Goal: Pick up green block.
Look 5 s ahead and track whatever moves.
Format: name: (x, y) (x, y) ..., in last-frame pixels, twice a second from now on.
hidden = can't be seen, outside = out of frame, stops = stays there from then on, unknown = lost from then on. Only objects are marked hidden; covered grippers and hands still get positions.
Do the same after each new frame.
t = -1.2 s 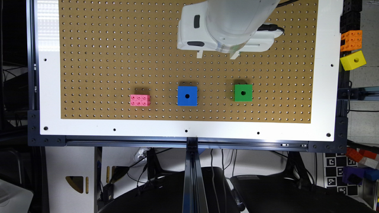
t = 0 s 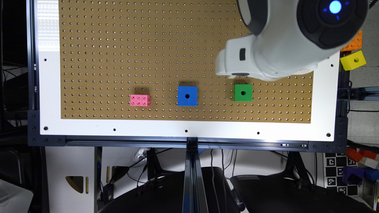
gripper: (249, 75) (256, 78) (252, 82) (245, 82) (241, 83) (245, 92) stops

